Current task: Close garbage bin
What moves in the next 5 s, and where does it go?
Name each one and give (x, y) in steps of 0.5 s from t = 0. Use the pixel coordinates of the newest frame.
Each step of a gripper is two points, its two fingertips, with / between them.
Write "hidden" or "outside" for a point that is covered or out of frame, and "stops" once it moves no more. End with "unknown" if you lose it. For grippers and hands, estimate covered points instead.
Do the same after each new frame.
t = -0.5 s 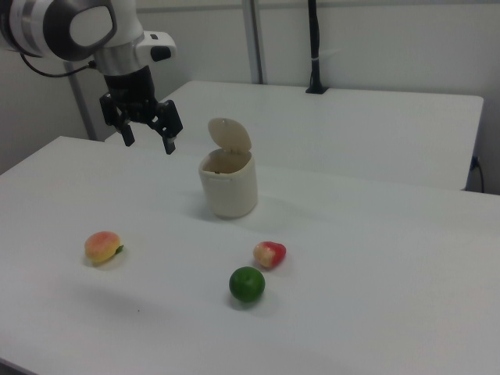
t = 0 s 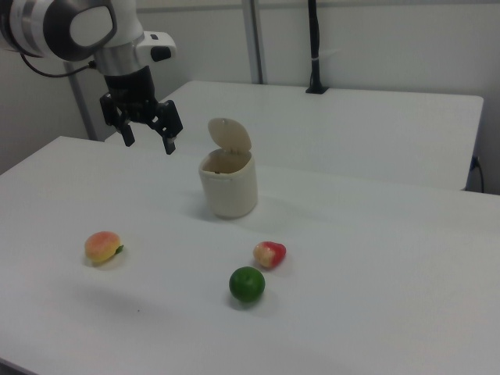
gripper: (171, 151)/(134, 144) (168, 152)/(141, 147) (162, 148)/(158, 148) (162, 149)/(161, 149) (173, 135)/(172, 135) (189, 107)/(188, 107) (211, 96)/(211, 96) (229, 92)/(229, 92) (233, 100)/(233, 100) (231, 109)/(231, 109) (231, 115)/(231, 115)

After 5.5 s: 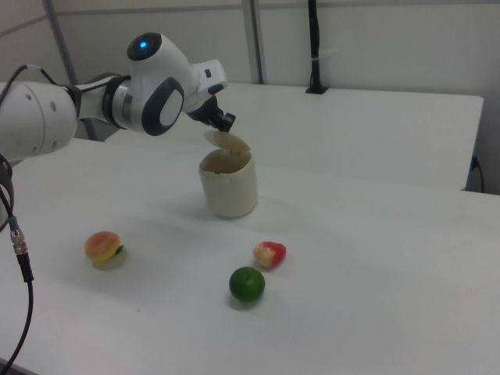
cream garbage bin lid: (227, 141) (227, 150) (226, 158) stops
gripper: (227, 131)/(227, 131) (224, 143)/(224, 143) (224, 159)/(224, 159) (223, 165)/(223, 165) (223, 167)/(222, 167) (222, 163)/(222, 163) (203, 153)/(202, 152) (180, 152)/(155, 145) (153, 153)/(123, 141) (148, 153)/(117, 141) (167, 148)/(133, 139)

